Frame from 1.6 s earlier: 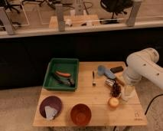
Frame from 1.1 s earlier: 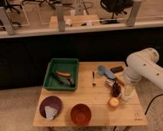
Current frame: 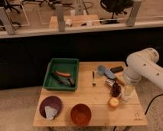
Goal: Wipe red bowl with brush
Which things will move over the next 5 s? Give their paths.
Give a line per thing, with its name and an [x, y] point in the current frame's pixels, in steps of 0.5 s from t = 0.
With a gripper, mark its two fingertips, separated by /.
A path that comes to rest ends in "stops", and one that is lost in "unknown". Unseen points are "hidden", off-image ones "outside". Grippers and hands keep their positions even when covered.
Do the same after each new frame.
robot's right gripper: [126, 95]/[121, 77] [117, 91]/[111, 74] [105, 86]/[98, 69] [89, 81]/[82, 64] [87, 80]/[81, 64] [86, 80]/[80, 64] [73, 78]/[67, 62] [65, 78]/[59, 64] [64, 82]/[59, 69] [63, 83]/[58, 72] [62, 84]/[59, 75]

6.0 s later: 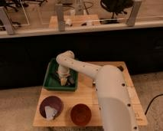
black-handled dish brush: [64, 80] [63, 79] [63, 78] [62, 76] [66, 69] [71, 67] [74, 71] [76, 72] [76, 74] [77, 82] [77, 89]
robot's right gripper: [62, 86]/[59, 78] [62, 86]/[59, 78] [61, 84]/[60, 80] [63, 80]/[63, 79] [67, 73]/[67, 72] [73, 70]/[73, 70] [77, 76]/[77, 75] [78, 77]/[77, 76] [78, 79]/[78, 78] [79, 89]/[79, 87] [79, 94]/[79, 93]

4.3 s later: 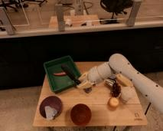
black-handled dish brush: [76, 79] [77, 87] [77, 91] [76, 96] [75, 100] [75, 103] [75, 102] [74, 101] [74, 102] [74, 104] [75, 106]
robot's right gripper: [79, 85]/[79, 83] [79, 94]/[79, 93] [78, 95]/[78, 94] [77, 101]/[77, 100] [76, 106]/[76, 105] [75, 108]/[75, 107] [76, 107]/[76, 106] [76, 105]/[76, 104] [73, 106]/[73, 105] [72, 110]/[72, 109] [76, 110]/[76, 109]

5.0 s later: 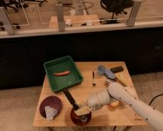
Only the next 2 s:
black-handled dish brush: [75, 106] [78, 101] [73, 99] [71, 102] [70, 105]
red bowl: [81, 115] [81, 115] [80, 114] [79, 118] [79, 121]
robot's right gripper: [76, 110]/[76, 109] [78, 105]/[78, 104] [74, 101]/[74, 100] [71, 107]/[71, 106] [71, 110]/[71, 109]

